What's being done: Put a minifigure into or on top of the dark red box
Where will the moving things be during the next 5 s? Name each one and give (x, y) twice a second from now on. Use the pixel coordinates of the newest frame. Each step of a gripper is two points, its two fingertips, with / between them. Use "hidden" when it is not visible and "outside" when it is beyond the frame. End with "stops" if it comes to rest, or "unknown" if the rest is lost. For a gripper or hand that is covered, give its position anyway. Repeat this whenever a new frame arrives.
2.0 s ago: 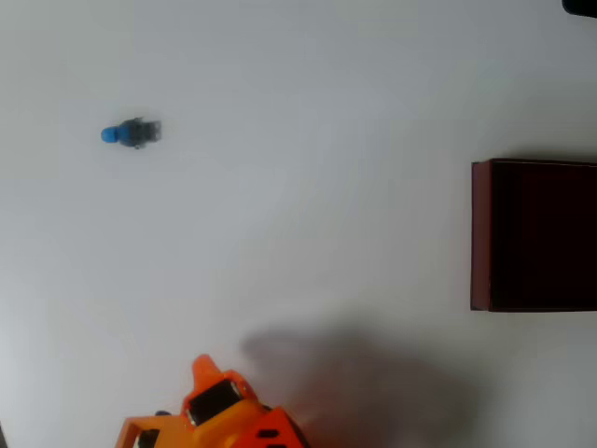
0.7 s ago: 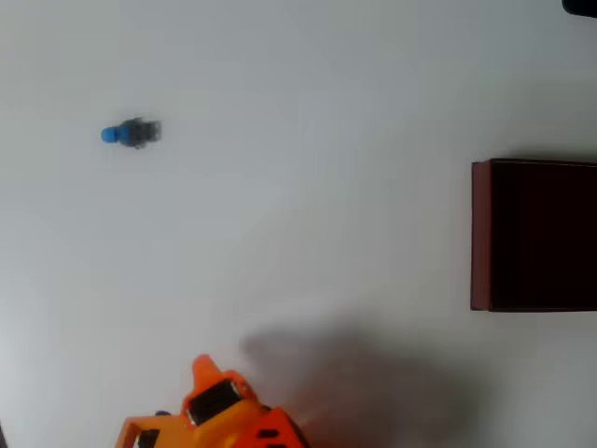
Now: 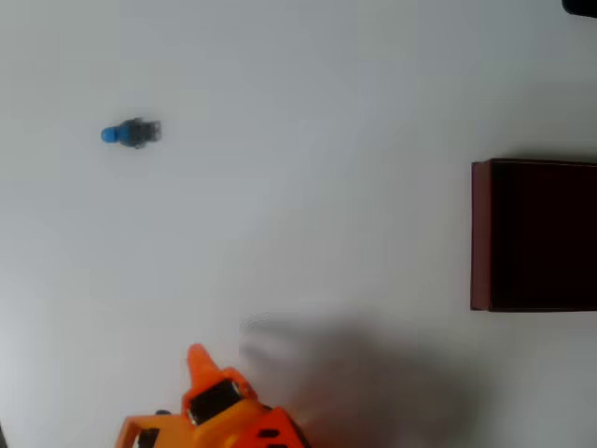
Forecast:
orange robot gripper: (196, 346)/(209, 370) (188, 333)/(213, 371) (164, 272)/(188, 311) (140, 211)/(164, 251) (121, 155)/(144, 198) (118, 120)/(139, 171) (125, 105)/(139, 158) (134, 104)/(142, 155) (140, 110)/(144, 153) (140, 118)/(143, 150) (141, 125)/(143, 147)

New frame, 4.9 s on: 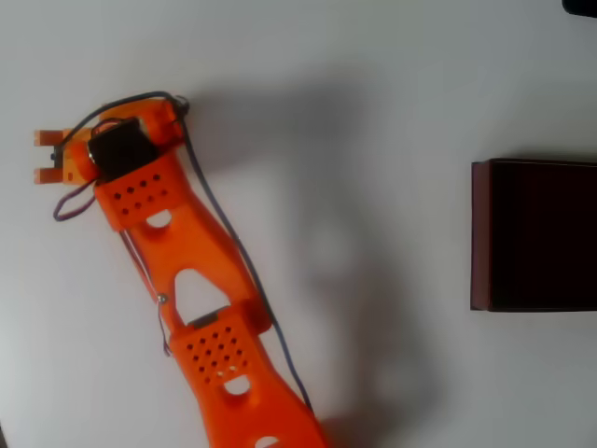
orange robot gripper: (141, 125)/(143, 147) (141, 125)/(143, 147) (143, 126)/(145, 148) (352, 231)/(347, 254) (552, 239)/(537, 256) (564, 231)/(543, 258) (576, 223)/(548, 260) (422, 250)/(410, 296) (245, 315)/(260, 358) (179, 365)/(188, 378) (175, 385)/(182, 392)

